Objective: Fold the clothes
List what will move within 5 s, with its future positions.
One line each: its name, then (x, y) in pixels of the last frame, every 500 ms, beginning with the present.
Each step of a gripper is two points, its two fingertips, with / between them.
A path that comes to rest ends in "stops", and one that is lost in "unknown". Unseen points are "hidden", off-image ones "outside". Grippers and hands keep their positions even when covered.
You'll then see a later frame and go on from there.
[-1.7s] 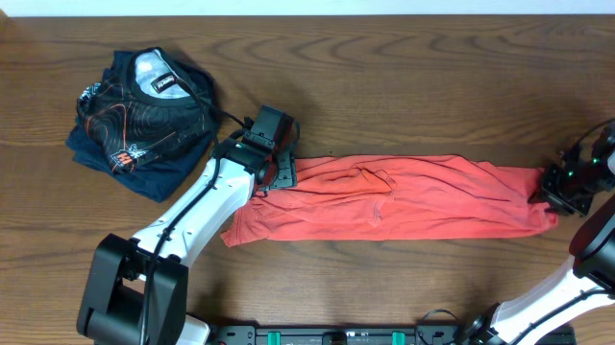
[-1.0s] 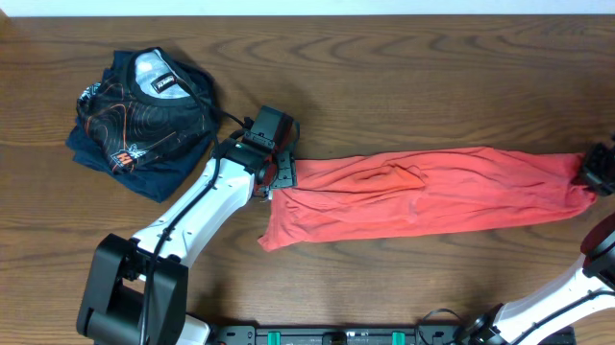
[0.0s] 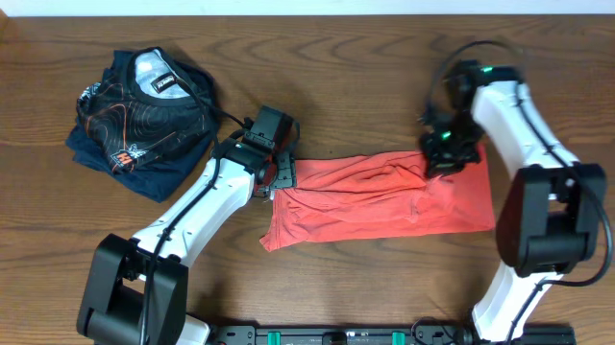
robot's left gripper: (256, 174)/(287, 171) (256, 174)/(287, 171) (256, 174)/(287, 171) (256, 174)/(287, 171) (256, 174)/(287, 171) (256, 174)/(287, 171) (256, 174)/(287, 171) (252, 177)/(289, 173) (261, 190)/(301, 186) (284, 199)/(309, 196) (270, 201)/(302, 199)
robot's right gripper: (424, 179)/(427, 179) (397, 198)/(406, 197) (391, 186)/(403, 183) (415, 194)/(426, 192) (387, 211)/(398, 208) (416, 167)/(428, 166) (386, 167)/(397, 166) (376, 165)/(388, 163) (445, 139)/(467, 140) (455, 144)/(477, 147) (455, 145)/(477, 148)

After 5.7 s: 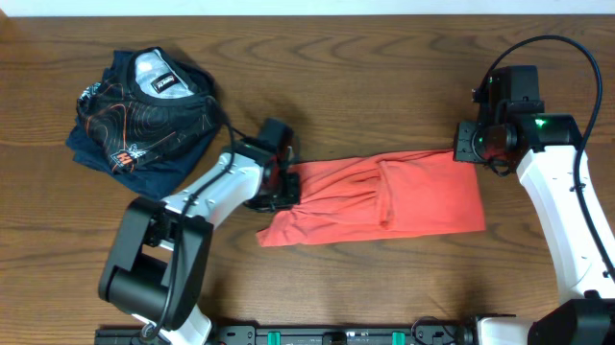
red t-shirt: (378, 197) (318, 188) (328, 190) (347, 194) (352, 194) (355, 191) (352, 192) (350, 193) (353, 196) (356, 200) (360, 200)
robot's left gripper: (286, 202)/(288, 202) (225, 158)/(225, 158) (323, 168)/(324, 168) (352, 178)/(355, 179) (370, 178)/(378, 180) (386, 191)/(398, 194) (329, 136)/(343, 138) (315, 145)/(328, 145) (321, 164)/(334, 164) (307, 165)/(332, 166) (291, 158)/(328, 156)
robot's right gripper: (455, 145)/(477, 147) (456, 145)/(479, 147) (455, 147)/(477, 149) (454, 148)/(477, 150) (453, 147)/(475, 150) (453, 147)/(475, 150) (411, 142)/(432, 140) (360, 164)/(376, 163) (384, 186)/(402, 186) (393, 182)/(413, 181) (396, 182)/(417, 181)

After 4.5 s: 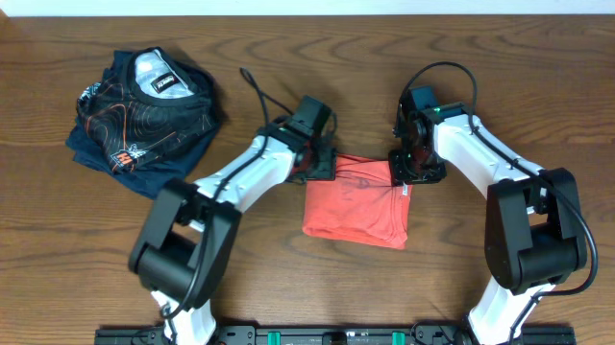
red t-shirt: (357, 200) (360, 200) (362, 201) (363, 201) (305, 160) (217, 104) (160, 81) (147, 88) (147, 93) (145, 94) (141, 95)
robot's left gripper: (302, 165)/(332, 166) (294, 159)/(330, 157) (316, 163)/(350, 162) (328, 167)/(340, 167) (286, 134)/(288, 134) (171, 64)/(174, 64) (96, 57)/(99, 56) (63, 89)/(91, 76) (66, 103)/(98, 86) (188, 133)/(234, 131) (177, 167)/(228, 167)
robot's right gripper: (393, 182)/(414, 181) (396, 182)/(417, 181) (397, 182)/(418, 180) (398, 182)/(419, 180) (411, 171)/(435, 171) (431, 151)/(458, 153) (431, 151)/(459, 152) (431, 151)/(459, 153) (427, 145)/(461, 147) (418, 96)/(464, 101) (487, 103)/(538, 118)

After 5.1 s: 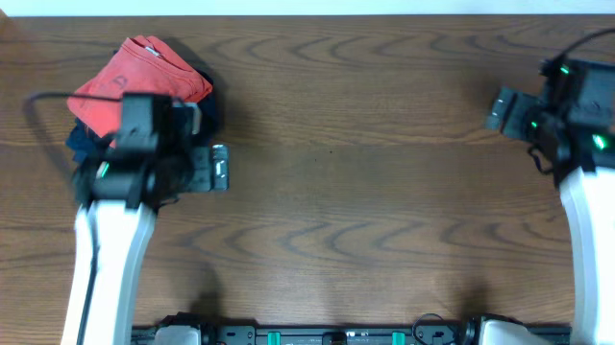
robot's left gripper: (169, 166)/(223, 166) (144, 186)/(205, 186) (144, 190)/(205, 190) (144, 190)/(205, 190) (145, 191)/(206, 190) (145, 191)/(206, 190) (145, 191)/(206, 190) (145, 191)/(206, 190) (150, 225)/(206, 220) (160, 197)/(212, 195) (159, 197)/(212, 195)
robot's right gripper: (495, 103)/(548, 119) (493, 161)/(547, 177) (466, 205)/(519, 217) (449, 194)/(503, 197) (442, 185)/(496, 178) (441, 196)/(495, 188) stops

